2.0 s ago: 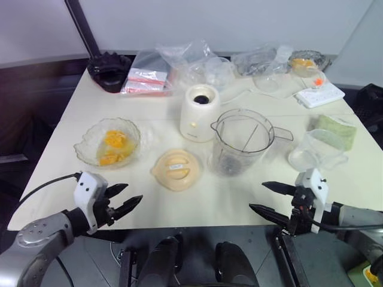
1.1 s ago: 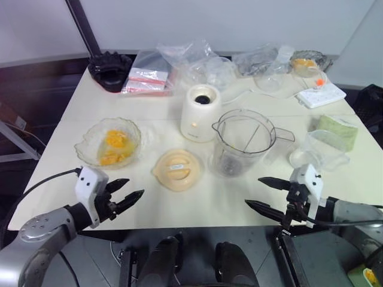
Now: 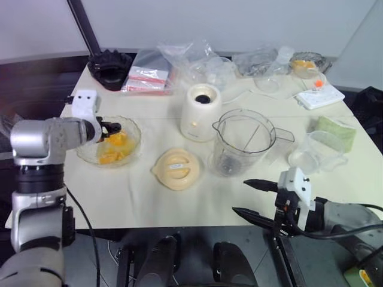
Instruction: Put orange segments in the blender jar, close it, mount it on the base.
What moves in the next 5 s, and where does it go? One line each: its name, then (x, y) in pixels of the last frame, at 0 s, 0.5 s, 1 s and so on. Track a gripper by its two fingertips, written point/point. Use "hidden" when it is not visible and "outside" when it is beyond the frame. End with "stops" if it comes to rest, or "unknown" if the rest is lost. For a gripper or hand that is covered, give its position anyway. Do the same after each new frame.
orange segment: (115, 141) (115, 141) (115, 141) (113, 141) (106, 136) (98, 123) (135, 80) (218, 77) (247, 91) (252, 129) (227, 155)
left gripper: (107, 121)/(121, 126) (109, 130)/(121, 134) (109, 134)/(118, 138) (107, 136)/(113, 139) (98, 127)/(102, 130) (92, 108)/(96, 111) (129, 53)/(132, 56) (218, 39)/(221, 42) (258, 65)/(261, 68) (265, 88)/(269, 94) (252, 61)/(265, 80)
right gripper: (243, 182)/(232, 208) (245, 176)/(233, 202) (242, 172)/(229, 197) (241, 170)/(227, 196) (244, 171)/(230, 196) (248, 171)/(234, 196) (274, 160)/(256, 181) (282, 154)/(260, 173) (285, 162)/(262, 178) (291, 161)/(265, 176) (312, 160)/(284, 171)

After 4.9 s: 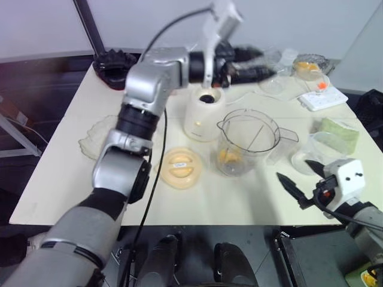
clear plastic measuring cup: (319, 152) (319, 152) (321, 152) (318, 150) (311, 145) (309, 144) (308, 147) (306, 149) (304, 150) (301, 150) (300, 148)
left gripper: (263, 53)/(276, 72) (204, 93)/(218, 113) (185, 110)/(199, 129) (184, 113)/(198, 131) (181, 113)/(196, 132) (178, 113)/(193, 131) (179, 115)/(193, 132) (180, 116)/(194, 134) (182, 118)/(196, 136) (183, 120)/(197, 138) (182, 123)/(195, 140)
right gripper: (305, 160)/(276, 173) (342, 160)/(314, 163) (356, 163)/(330, 166) (358, 157)/(335, 159) (346, 152)/(325, 154) (335, 149)/(321, 152) (334, 155)/(324, 157) (335, 156)/(320, 158) (337, 157)/(316, 159) (337, 155)/(315, 157) (333, 151)/(318, 153)

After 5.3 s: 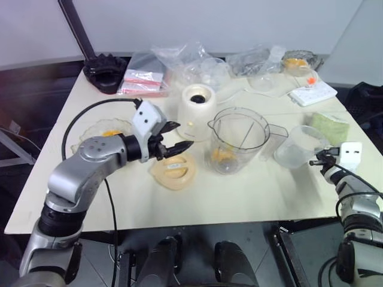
clear plastic measuring cup: (300, 147) (305, 107) (288, 81) (269, 84) (264, 89) (262, 91) (260, 92) (258, 94) (261, 90) (280, 81) (306, 113)
left gripper: (181, 124)/(194, 142) (178, 123)/(191, 140) (178, 126)/(189, 144) (179, 131)/(190, 150) (180, 133)/(191, 153) (180, 134)/(191, 153) (181, 134)/(191, 154) (181, 134)/(192, 154) (182, 134)/(193, 154) (183, 132)/(194, 151) (187, 133)/(198, 152)
right gripper: (330, 149)/(320, 151) (338, 106)/(330, 108) (319, 69)/(312, 72) (295, 62)/(289, 66) (288, 63)/(282, 67) (285, 63)/(280, 67) (283, 62)/(277, 68) (280, 62)/(276, 68) (283, 61)/(279, 66) (310, 63)/(305, 67) (333, 106)/(327, 110)

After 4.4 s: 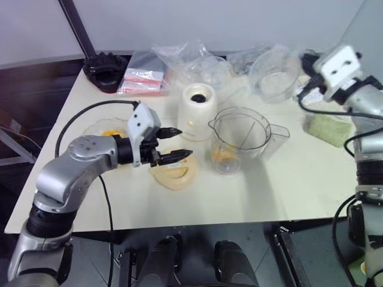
clear plastic measuring cup: (275, 75) (300, 106) (326, 138) (320, 143) (314, 149) (315, 150) (323, 154) stops
peach blender lid: (177, 170) (177, 170) (177, 170) (177, 170) (177, 170) (177, 170) (177, 170) (179, 170) (181, 169) (182, 147) (194, 104)
left gripper: (183, 132)/(193, 151) (186, 133)/(197, 152) (190, 134)/(200, 153) (190, 137)/(200, 156) (190, 139)/(199, 158) (178, 140)/(186, 158) (181, 142)/(184, 160) (187, 154)/(188, 171) (187, 161)/(189, 174) (188, 140)/(190, 149) (200, 94)/(202, 107)
right gripper: (306, 54)/(301, 58) (328, 97)/(322, 101) (351, 141)/(344, 145) (346, 151)/(333, 154) (342, 163)/(322, 166) (344, 175)/(315, 173) (333, 183)/(300, 188) (297, 166)/(270, 181) (282, 152)/(258, 170) (283, 159)/(260, 175) (290, 162)/(266, 172)

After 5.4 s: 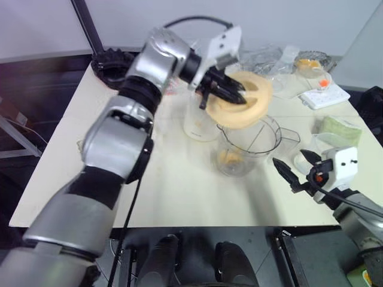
orange segment: (227, 155) (227, 155) (227, 155) (227, 155) (227, 155) (235, 158) (236, 158) (235, 158) (231, 156) (254, 119) (217, 52)
clear plastic measuring cup: (323, 154) (323, 154) (323, 154) (323, 154) (323, 154) (323, 154) (323, 154) (323, 154) (323, 154) (312, 148) (312, 148)
peach blender lid: (239, 100) (263, 121) (257, 127) (252, 132) (253, 133) (253, 135) (254, 132) (253, 131) (247, 130) (269, 76) (238, 1)
clear blender jar: (244, 142) (244, 142) (244, 142) (244, 142) (244, 142) (251, 144) (252, 144) (251, 143) (247, 142) (268, 97) (231, 29)
left gripper: (245, 90)/(247, 102) (271, 111)/(270, 124) (265, 118)/(264, 130) (260, 123)/(260, 135) (262, 124)/(262, 135) (261, 126)/(262, 137) (263, 122)/(264, 132) (262, 121)/(263, 135) (275, 59)/(284, 87) (178, 96)/(190, 116) (151, 115)/(171, 130)
right gripper: (300, 150)/(273, 158) (305, 157)/(275, 162) (308, 157)/(277, 161) (309, 155)/(279, 160) (294, 149)/(268, 155) (285, 146)/(272, 152) (284, 146)/(274, 150) (282, 145)/(273, 149) (278, 143)/(269, 148) (306, 94)/(297, 99) (269, 17)/(260, 22)

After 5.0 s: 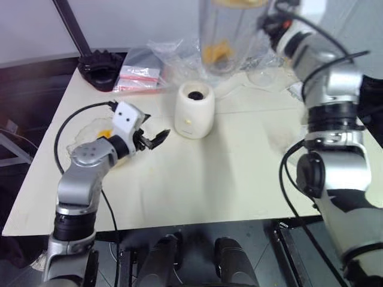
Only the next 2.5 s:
orange segment: (217, 52) (203, 63) (189, 73) (188, 77) (192, 83) (193, 86)
peach blender lid: (238, 1) (220, 9) (201, 17) (197, 21) (197, 29) (200, 32)
clear blender jar: (231, 29) (216, 39) (201, 50) (198, 54) (199, 59) (201, 62)
left gripper: (151, 115)/(171, 130) (147, 116)/(168, 130) (144, 117)/(165, 130) (143, 118)/(164, 131) (146, 119)/(167, 132) (151, 121)/(172, 133)
right gripper: (269, 17)/(260, 22) (253, 26)/(245, 32) (238, 36)/(229, 42) (235, 39)/(226, 46) (235, 44)/(226, 51) (235, 49)/(224, 57)

